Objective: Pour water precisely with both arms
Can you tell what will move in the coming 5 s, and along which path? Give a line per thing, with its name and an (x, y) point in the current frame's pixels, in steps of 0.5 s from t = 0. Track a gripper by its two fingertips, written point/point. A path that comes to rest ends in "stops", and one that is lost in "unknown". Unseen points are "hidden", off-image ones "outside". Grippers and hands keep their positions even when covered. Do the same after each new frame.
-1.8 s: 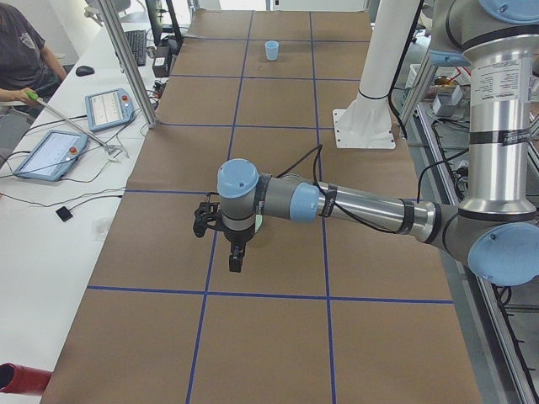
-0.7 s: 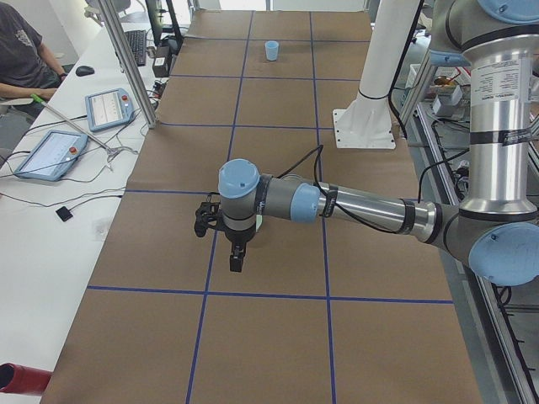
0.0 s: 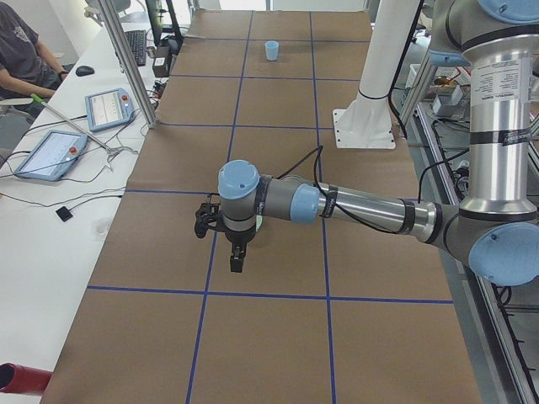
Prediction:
robot's left gripper: (238, 268)/(243, 240) (238, 270)/(244, 241) (239, 270)/(244, 242) (239, 269)/(245, 241) (246, 249)/(251, 225) (243, 249)/(245, 226) (242, 244)/(243, 222) (247, 240)/(248, 225) (250, 215)/(250, 214) (252, 152)/(252, 152) (265, 132)/(265, 132)

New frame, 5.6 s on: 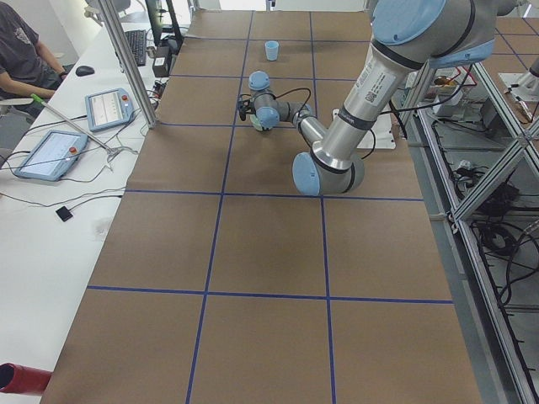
robot's left gripper: (265, 129)/(265, 129) (265, 130)/(265, 129) (265, 131)/(265, 130) (265, 127)/(264, 114) (265, 120)/(263, 105) (261, 127)/(258, 111) stops
robot's right gripper: (272, 6)/(269, 0) (272, 6)/(269, 0) (272, 6)/(269, 1) (271, 8)/(268, 2) (271, 21)/(267, 15) (278, 31)/(271, 26) (281, 33)/(273, 28) (283, 38)/(274, 32) (285, 42)/(275, 37) (282, 46)/(273, 40) (280, 48)/(271, 43)

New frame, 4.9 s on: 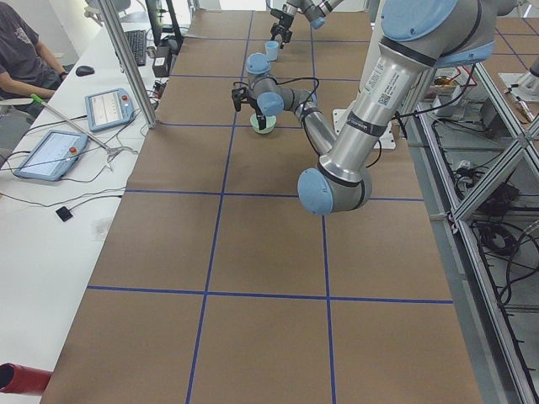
light blue cup: (271, 50) (271, 50) (271, 50) (271, 50) (271, 50) (271, 50) (271, 51) (270, 53) (266, 66) (263, 78) (261, 89)
robot's left gripper: (261, 129)/(258, 113) (261, 129)/(258, 113) (261, 129)/(258, 113) (261, 129)/(257, 113) (261, 128)/(257, 112) (261, 128)/(258, 112) (261, 129)/(258, 112) (260, 128)/(257, 112) (253, 136)/(250, 119) (242, 160)/(242, 142) (235, 178)/(237, 160)
robot's right gripper: (280, 48)/(271, 42) (279, 49)/(270, 44) (278, 51)/(270, 45) (277, 51)/(269, 45) (276, 52)/(269, 46) (276, 52)/(269, 47) (275, 53)/(268, 49) (273, 53)/(267, 49) (262, 58)/(256, 53) (262, 78)/(255, 72) (270, 95)/(263, 88)

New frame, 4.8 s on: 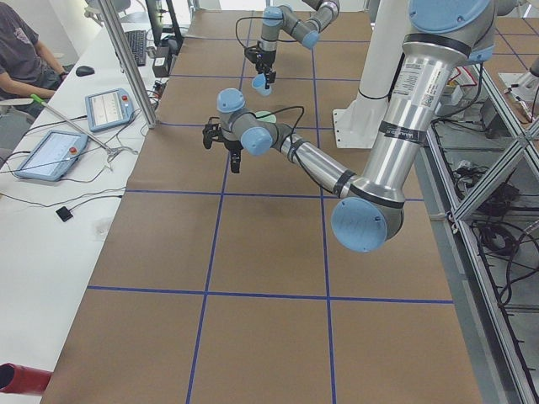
light blue cup: (261, 85) (262, 94) (262, 103) (260, 102) (259, 101) (258, 100) (258, 100) (258, 100) (258, 98) (258, 79) (259, 61)
robot's left gripper: (237, 172)/(238, 154) (236, 181)/(238, 162) (236, 182)/(238, 163) (236, 183)/(238, 164) (236, 190)/(239, 171) (236, 192)/(239, 173) (237, 194)/(240, 175) (238, 196)/(240, 177) (238, 195)/(241, 176) (239, 193)/(241, 174) (239, 189)/(242, 170)
robot's right gripper: (267, 89)/(260, 82) (269, 100)/(261, 91) (270, 106)/(260, 98) (267, 98)/(255, 91) (268, 99)/(255, 94) (264, 98)/(252, 95) (262, 96)/(249, 94) (261, 95)/(248, 94) (263, 95)/(250, 92) (262, 87)/(251, 79) (262, 60)/(253, 52)

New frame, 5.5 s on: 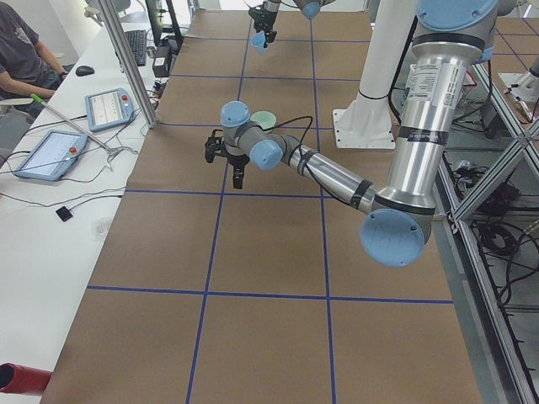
light blue cup: (259, 43) (263, 39) (263, 40) (262, 42) (262, 44) (264, 46) (265, 48) stops
robot's left gripper: (239, 188)/(242, 168) (239, 187)/(242, 167) (239, 186)/(242, 167) (240, 186)/(243, 167) (241, 187)/(244, 167) (242, 187)/(245, 167) (242, 187)/(244, 167) (242, 187)/(244, 168) (242, 187)/(244, 168) (242, 184)/(244, 165) (251, 163)/(250, 145)
robot's right gripper: (264, 47)/(257, 39) (267, 41)/(262, 35) (265, 43)/(262, 37) (263, 43)/(262, 38) (263, 46)/(263, 41) (266, 48)/(265, 43) (267, 51)/(266, 45) (268, 52)/(267, 46) (269, 52)/(268, 45) (270, 50)/(268, 43) (268, 39)/(266, 33)

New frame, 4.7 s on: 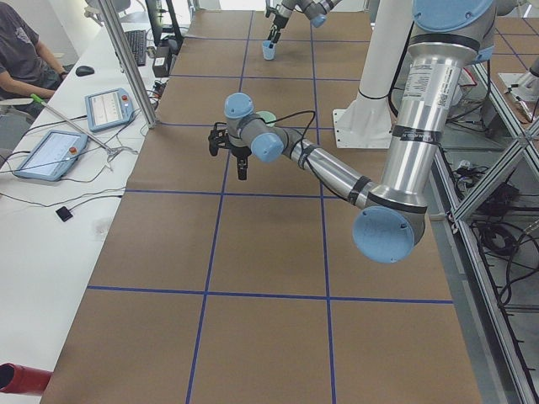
pale green bowl: (263, 123) (263, 123) (263, 123) (263, 123) (263, 123) (257, 132) (254, 157) (253, 195) (252, 230) (252, 232) (252, 235)
robot's left gripper: (243, 179)/(244, 159) (255, 156)/(254, 139) (262, 138)/(261, 123) (265, 136)/(264, 125) (264, 133)/(264, 129) (258, 132)/(258, 132) (253, 180)/(253, 179) (248, 230)/(248, 229) (250, 242)/(250, 242) (250, 245)/(251, 242) (239, 240)/(245, 220)
robot's right gripper: (270, 47)/(268, 41) (267, 35)/(265, 29) (258, 22)/(255, 16) (257, 18)/(253, 12) stops

